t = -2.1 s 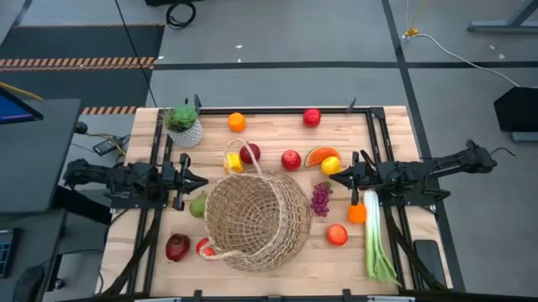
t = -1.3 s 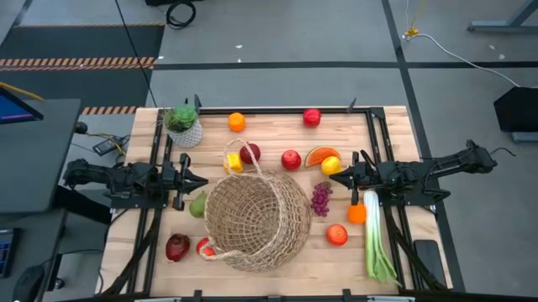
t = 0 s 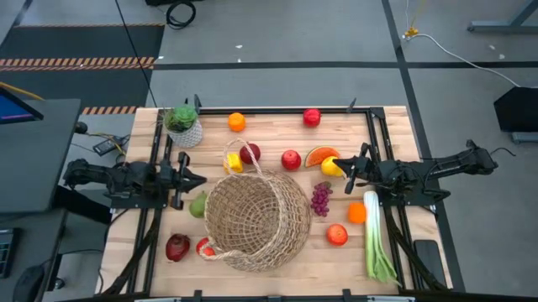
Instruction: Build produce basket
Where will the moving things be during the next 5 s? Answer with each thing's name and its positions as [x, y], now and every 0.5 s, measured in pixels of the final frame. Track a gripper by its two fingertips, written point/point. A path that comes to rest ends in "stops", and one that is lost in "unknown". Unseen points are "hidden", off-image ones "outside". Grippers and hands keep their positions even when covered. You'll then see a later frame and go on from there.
purple grape bunch: [321, 199] [321, 199] [321, 199] [321, 199] [321, 199] [321, 199] [321, 199] [320, 198] [315, 192] [301, 177] [294, 167]
robot's left gripper: [207, 179]/[207, 181] [203, 176]/[203, 178] [202, 162]/[202, 177] [228, 162]/[229, 178] [240, 167]/[241, 183] [246, 172]/[247, 187] stops
robot's right gripper: [332, 160]/[333, 159] [331, 161]/[331, 160] [330, 174]/[330, 168] [332, 190]/[332, 175] [329, 198]/[328, 184] [326, 197]/[326, 183] [327, 195]/[326, 188] [326, 192]/[326, 191] [316, 191]/[316, 191] [313, 177]/[313, 177] [308, 156]/[308, 156]

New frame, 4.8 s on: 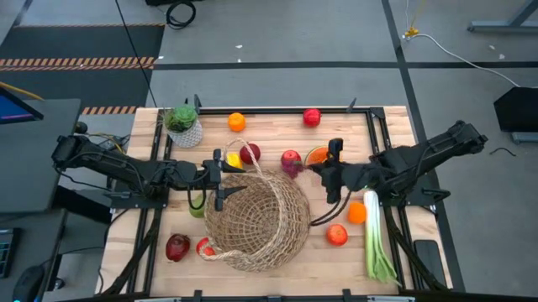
purple grape bunch: [293, 168] [302, 169] [285, 182] [274, 188] [266, 193] [258, 198] stops
robot's left gripper: [246, 172]/[247, 186] [246, 172]/[247, 186] [246, 172]/[247, 186] [246, 172]/[247, 186] [246, 172]/[247, 186] [246, 172]/[247, 187] [245, 172]/[246, 186] [238, 177]/[238, 191] [224, 182]/[224, 197] [201, 190]/[204, 202] [192, 217]/[194, 230]
robot's right gripper: [309, 166]/[309, 166] [309, 151]/[309, 151] [283, 158]/[283, 158] [258, 171]/[258, 171] [251, 183]/[251, 183] [251, 181]/[251, 181] [255, 183]/[255, 183] [259, 193]/[258, 188] [273, 226]/[270, 209] [300, 255]/[296, 240] [314, 260]/[312, 246]

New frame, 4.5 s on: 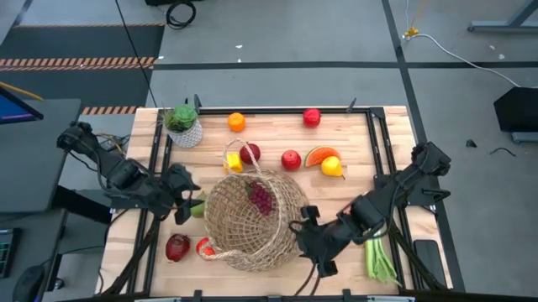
red tomato: [206, 248] [206, 248] [206, 248] [206, 248] [206, 248] [206, 248] [206, 248] [202, 256] [210, 237] [219, 217] [221, 211]
robot's left gripper: [201, 190]/[204, 202] [192, 217]/[194, 230] [198, 242]/[195, 257] [202, 239]/[198, 257] [208, 238]/[203, 260] [209, 237]/[204, 259] [209, 241]/[205, 261] [203, 247]/[198, 266] [190, 228]/[186, 247] [216, 204]/[214, 225] [221, 200]/[220, 222]
robot's right gripper: [300, 255]/[296, 240] [314, 260]/[312, 246] [316, 269]/[314, 255] [318, 272]/[315, 258] [318, 273]/[316, 259] [318, 275]/[316, 261] stops

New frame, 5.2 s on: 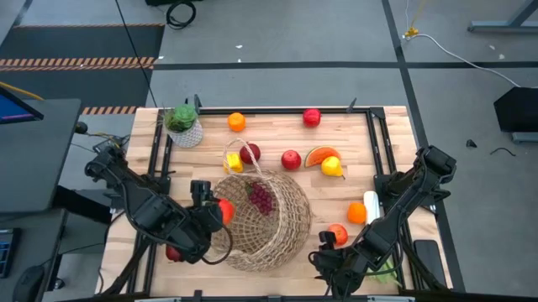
red tomato: [221, 211] [224, 215] [236, 214] [245, 215] [255, 216] [254, 243] stops
robot's left gripper: [219, 200]/[219, 223] [225, 204]/[223, 226] [235, 206]/[230, 227] [249, 202]/[244, 222] [254, 205]/[249, 225] [248, 205]/[246, 227] [216, 191]/[220, 211] [203, 206]/[208, 222] [199, 218]/[204, 234] stops
robot's right gripper: [316, 278]/[313, 263] [316, 278]/[314, 263] [297, 258]/[295, 242] [268, 226]/[267, 209] [251, 222]/[251, 207] [257, 218]/[257, 204] [298, 203]/[299, 192] [326, 228]/[327, 216] [335, 239]/[337, 222] stops

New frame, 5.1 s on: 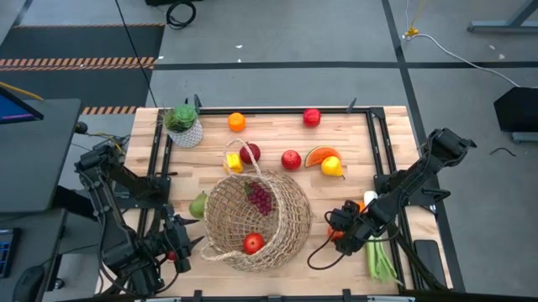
orange-red apple: [338, 232] [315, 222] [293, 211] [276, 211] [263, 216] [251, 222] [241, 221] [237, 224] [238, 233] stops
yellow pear: [332, 167] [332, 167] [332, 167] hidden hidden hidden hidden hidden [332, 167] [328, 167] [321, 170]
robot's left gripper: [199, 221]/[204, 236] [198, 222]/[202, 238] [205, 217]/[209, 232] [210, 209]/[213, 225] [208, 212]/[211, 229] stops
robot's right gripper: [332, 241]/[337, 221] [331, 241]/[334, 222] [298, 222]/[300, 195] [255, 222]/[258, 196] [253, 216]/[256, 187] [298, 176]/[308, 151] [326, 165]/[340, 146] [337, 175]/[349, 159] [338, 179]/[349, 164] [338, 180]/[348, 167] [335, 182]/[339, 177]

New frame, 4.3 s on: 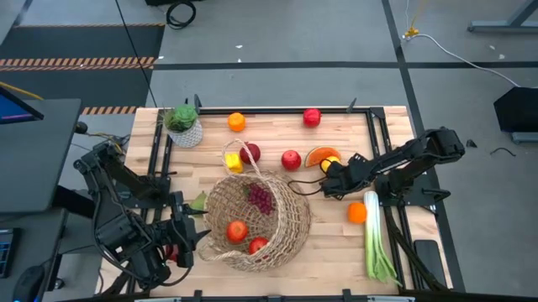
yellow pear: [331, 166] [324, 169] [316, 171] [313, 170] [313, 171] [310, 169] [305, 164] [302, 159] [301, 179] [277, 212] [259, 214]
robot's left gripper: [208, 212]/[211, 230] [208, 212]/[211, 229] [208, 212]/[211, 229] [208, 212]/[211, 229] [208, 213]/[211, 230] [209, 214]/[212, 232] [208, 216]/[211, 233] [208, 216]/[211, 233] [210, 214]/[214, 231] [218, 206]/[223, 222] [222, 205]/[228, 221]
robot's right gripper: [339, 180]/[350, 165] [338, 182]/[343, 173] [329, 180]/[329, 180] [326, 179]/[328, 177] [324, 184]/[330, 174] [322, 183]/[324, 179] [321, 178]/[321, 178] [303, 169]/[303, 169] [294, 190]/[293, 190] [267, 205]/[267, 204] [265, 198]/[265, 195]

